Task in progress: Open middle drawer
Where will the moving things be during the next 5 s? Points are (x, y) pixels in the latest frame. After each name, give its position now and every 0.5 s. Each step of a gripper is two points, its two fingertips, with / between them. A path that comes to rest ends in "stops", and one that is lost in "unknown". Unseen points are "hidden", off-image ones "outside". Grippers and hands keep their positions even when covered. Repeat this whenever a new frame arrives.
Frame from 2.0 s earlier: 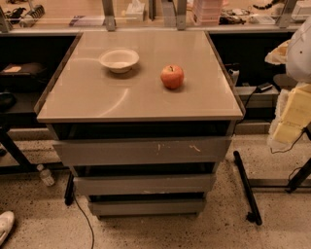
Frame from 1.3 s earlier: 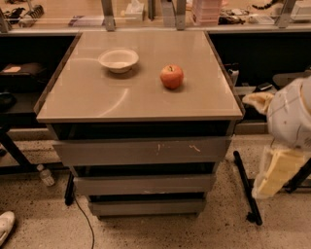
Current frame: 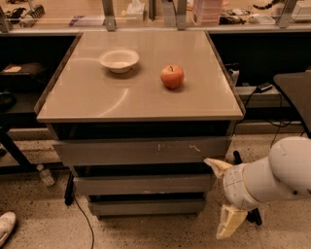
robot gripper: (205, 160)/(219, 237) (195, 161)/(206, 227) (192, 166)/(200, 224) (190, 168)/(198, 225) (191, 171)/(196, 226) (190, 169)/(193, 220) (190, 167)/(191, 216) (187, 165)/(188, 212) (187, 165)/(188, 211) (185, 170)/(184, 202) (184, 178)/(184, 200)

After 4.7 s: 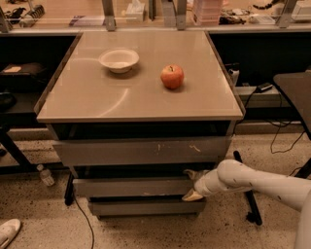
gray drawer: (144, 182) (144, 187) (144, 189) (144, 189) (144, 189) (144, 195) (143, 200) (143, 200) (143, 200) (143, 200) (143, 203)
robot gripper: (184, 171)/(183, 199) (184, 181)/(184, 200) (184, 184)/(184, 200) (185, 184)/(185, 202) (188, 185)/(188, 208) (197, 200)/(197, 219) (200, 211)/(199, 224) (200, 210)/(199, 223) (199, 210)/(199, 222) (201, 204)/(204, 242) (207, 212)/(210, 247)

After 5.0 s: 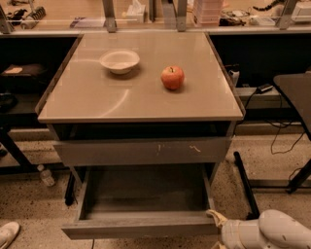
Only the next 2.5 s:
gray drawer: (143, 203) (143, 206) (143, 209) stops
robot gripper: (207, 212)/(210, 247) (206, 219)/(204, 241) (206, 224)/(205, 242) (205, 226)/(205, 244) (206, 220)/(209, 247) (207, 213)/(213, 247)

